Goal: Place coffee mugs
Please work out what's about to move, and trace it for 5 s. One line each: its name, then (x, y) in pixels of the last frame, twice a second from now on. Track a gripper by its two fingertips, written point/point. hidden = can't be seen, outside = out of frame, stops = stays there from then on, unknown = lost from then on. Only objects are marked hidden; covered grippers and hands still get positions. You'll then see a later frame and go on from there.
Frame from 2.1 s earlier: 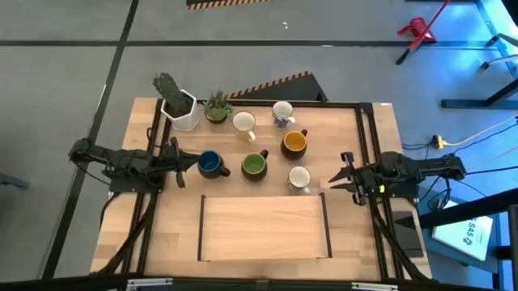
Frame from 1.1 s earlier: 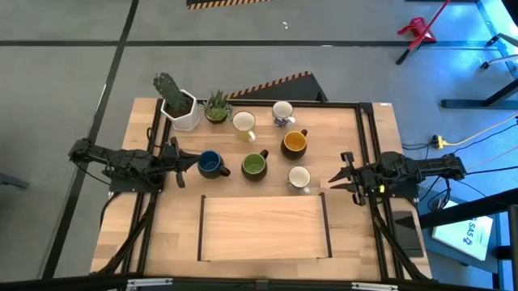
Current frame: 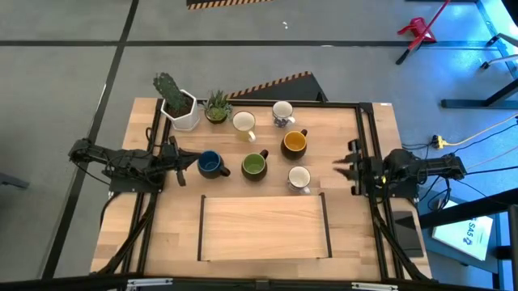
blue mug: (211, 164) (211, 164) (211, 164) (211, 164) (211, 164) (211, 164) (211, 164) (211, 164) (209, 162) (207, 158) (212, 149)
robot's left gripper: (202, 155)/(202, 155) (202, 154)/(202, 154) (201, 154)/(201, 154) (177, 130)/(177, 131) (183, 123)/(182, 131) (198, 149)/(199, 157) (202, 162)/(201, 170) (206, 167)/(205, 175) (208, 168)/(207, 175) (205, 170)/(205, 171) (211, 157)/(211, 158)
robot's right gripper: (333, 166)/(333, 161) (346, 138)/(347, 134) (346, 134)/(348, 130) (354, 129)/(357, 122) (327, 125)/(336, 105) (287, 143)/(288, 123) (259, 152)/(257, 133) (255, 154)/(252, 135) (254, 155)/(251, 137) (256, 154)/(253, 136) (251, 153)/(249, 135)

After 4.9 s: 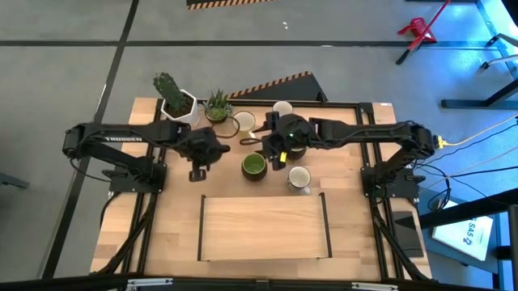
blue mug: (210, 151) (217, 139) (223, 143) (224, 144) (224, 145) (223, 147) (223, 157) (219, 183) (215, 221) (217, 241) (219, 248)
robot's left gripper: (210, 161)/(210, 162) (215, 149)/(215, 150) (221, 154)/(221, 155) (224, 156)/(224, 157) (224, 157)/(224, 158) (224, 156)/(224, 158) (229, 150)/(229, 156) (211, 118)/(212, 125) (181, 99)/(182, 106) stops
robot's right gripper: (255, 152)/(253, 134) (244, 151)/(242, 132) (236, 148)/(234, 130) (233, 148)/(231, 136) (233, 146)/(233, 142) (233, 146)/(233, 142) (232, 154)/(231, 151) (228, 169)/(227, 166) (231, 214)/(229, 211) (229, 232)/(227, 229) (229, 235)/(226, 233)

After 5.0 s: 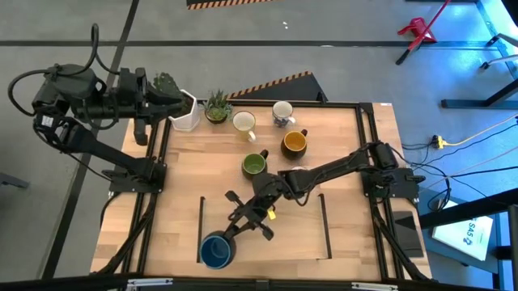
robot's left gripper: (182, 100)/(183, 107) (182, 99)/(183, 106) (182, 97)/(183, 104) (182, 97)/(183, 104) (182, 97)/(183, 104) (182, 97)/(183, 105) (182, 97)/(183, 104) (185, 99)/(186, 106) (191, 103)/(192, 110) (194, 105)/(195, 112) (209, 138)/(209, 144)
robot's right gripper: (229, 235)/(226, 233) (228, 234)/(226, 232) (230, 236)/(223, 227) (236, 228)/(227, 218) (248, 220)/(248, 220) (234, 230)/(234, 230) (227, 223)/(227, 223) (219, 225)/(219, 225) (224, 222)/(224, 222) (218, 220)/(218, 220) (225, 212)/(225, 212)

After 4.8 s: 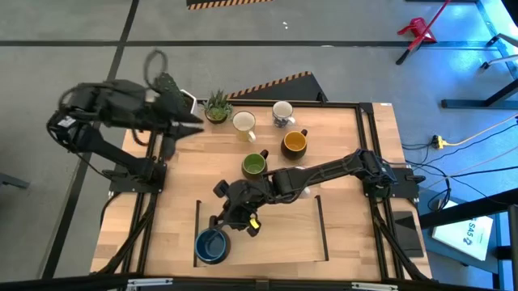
robot's left gripper: (204, 124)/(205, 132) (214, 164)/(214, 164) (221, 209)/(221, 210) (220, 221)/(220, 221) (218, 219)/(218, 219) (212, 224)/(212, 224) (210, 227)/(210, 227) (213, 222)/(213, 222) (218, 191)/(218, 194) (211, 149)/(212, 158) (212, 141)/(213, 149)
robot's right gripper: (218, 218)/(218, 218) (247, 206)/(247, 206) (273, 194)/(273, 194) (273, 196)/(273, 196) (270, 203)/(270, 203) (270, 204)/(270, 204) (267, 209)/(267, 209) (266, 203)/(266, 203) (269, 167)/(268, 161) (251, 140)/(249, 129) (246, 134)/(244, 124)

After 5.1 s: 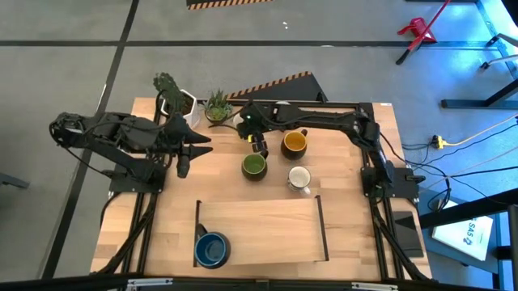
tall cream mug: (244, 127) (244, 127) (244, 127) (241, 119) (248, 137) (248, 165) (248, 172) (247, 177) (242, 189) (240, 202) (242, 209)
robot's left gripper: (211, 141)/(213, 149) (211, 141)/(213, 149) (211, 141)/(213, 149) (210, 141)/(212, 148) (202, 140)/(203, 148) (202, 143)/(202, 151) (201, 149)/(201, 157) stops
robot's right gripper: (245, 135)/(243, 124) (245, 134)/(244, 126) (244, 129)/(244, 128) (240, 123)/(240, 123) (252, 150)/(252, 150) (255, 177)/(255, 177) (256, 186)/(256, 186) (255, 191)/(255, 191) (252, 198)/(252, 198) (248, 214)/(248, 214) (252, 221)/(252, 221)

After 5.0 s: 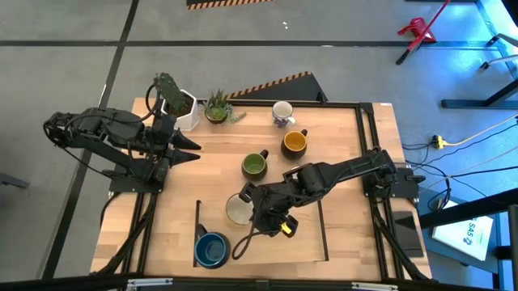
tall cream mug: (242, 209) (242, 209) (243, 212) (244, 212) (244, 212) (242, 210) (239, 209) (237, 209) (236, 210) (231, 213) (231, 213)
robot's right gripper: (252, 221)/(252, 221) (253, 222)/(252, 222) (255, 224)/(252, 221) (261, 210)/(257, 206) (273, 223)/(273, 223) (268, 208)/(268, 207) (256, 209)/(256, 209) (265, 211)/(265, 211) (258, 199)/(258, 199) (240, 204)/(240, 204) (259, 204)/(259, 204)

